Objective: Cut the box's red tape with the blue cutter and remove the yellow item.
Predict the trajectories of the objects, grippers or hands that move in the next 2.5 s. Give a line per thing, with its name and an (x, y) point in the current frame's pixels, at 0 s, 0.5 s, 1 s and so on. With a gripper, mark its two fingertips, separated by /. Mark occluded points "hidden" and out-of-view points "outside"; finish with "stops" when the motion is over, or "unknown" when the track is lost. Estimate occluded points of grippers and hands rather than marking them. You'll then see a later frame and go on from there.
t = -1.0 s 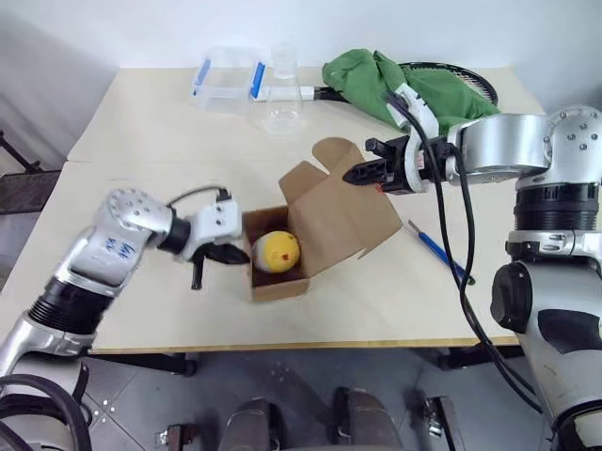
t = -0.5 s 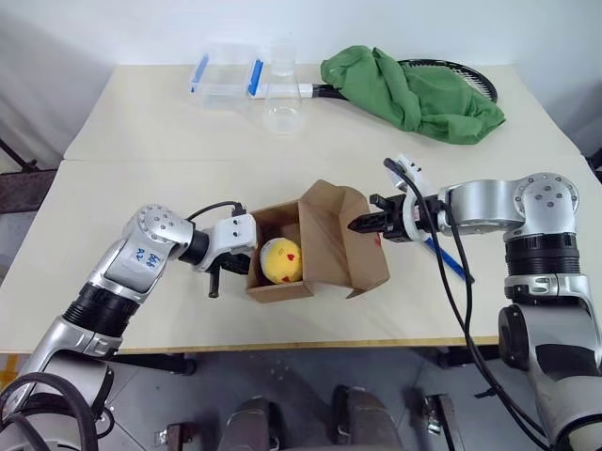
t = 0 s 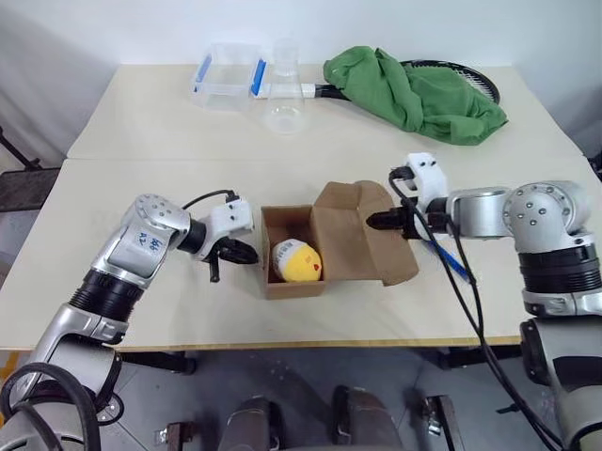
brown cardboard box: (331, 242) (336, 240) (342, 239) (346, 236) (342, 240) (342, 242)
yellow plush toy: (297, 261) (300, 260) (304, 260) (318, 245) (250, 176) (169, 182)
left gripper: (258, 260)/(258, 256) (285, 250)/(288, 217) (305, 267)/(311, 233) (318, 247)/(320, 229) (251, 174)/(248, 165) (179, 181)/(174, 174)
right gripper: (366, 223)/(367, 220) (398, 234)/(411, 205) (414, 247)/(435, 208) (417, 251)/(440, 206) (428, 226)/(448, 175) (443, 214)/(456, 162)

